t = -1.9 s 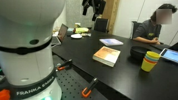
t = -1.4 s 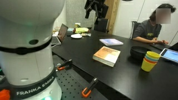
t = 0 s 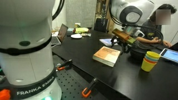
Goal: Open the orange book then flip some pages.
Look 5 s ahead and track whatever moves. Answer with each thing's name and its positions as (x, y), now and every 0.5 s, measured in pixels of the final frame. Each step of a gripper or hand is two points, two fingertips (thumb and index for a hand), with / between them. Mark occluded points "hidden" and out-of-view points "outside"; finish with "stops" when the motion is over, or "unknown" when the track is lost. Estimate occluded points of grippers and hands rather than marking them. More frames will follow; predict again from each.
human hand on the right: (167, 45)/(170, 47) (166, 45)/(170, 47) (166, 45)/(169, 47) (166, 45)/(170, 47) (168, 45)/(172, 46) (168, 45)/(172, 46) (167, 43)/(171, 44) (157, 43)/(159, 44) stops
gripper: (121, 55)/(112, 48) (121, 60)/(113, 53) (117, 56)/(110, 49) (117, 56)/(110, 49) (120, 58)/(113, 51) (118, 57)/(111, 50) (117, 57)/(111, 50) (118, 57)/(111, 50) (118, 60)/(111, 53) (117, 57)/(110, 51) (119, 52)/(111, 46)

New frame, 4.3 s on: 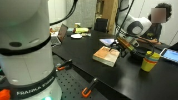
orange book: (107, 56) (107, 56) (106, 55) (105, 53) (105, 52) (103, 53) (102, 54) stops
gripper: (117, 59)/(110, 52) (119, 55)/(111, 49) (118, 51)/(111, 44) (114, 43)/(108, 36) (102, 36)/(96, 29) (95, 33)/(90, 27) (106, 42)/(100, 35) (112, 54)/(106, 46) (111, 63)/(105, 54) (114, 66)/(108, 57) (116, 64)/(110, 56)

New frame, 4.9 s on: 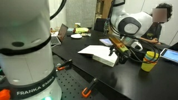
gripper: (116, 65)/(110, 56) (118, 64)/(111, 56) (117, 63)/(111, 55) (115, 61)/(109, 54) (113, 58)/(107, 50) (111, 55)/(107, 48) (107, 49)/(105, 47) (102, 42)/(101, 41) (95, 41)/(93, 41) (90, 39)/(84, 37) (88, 39)/(80, 34)

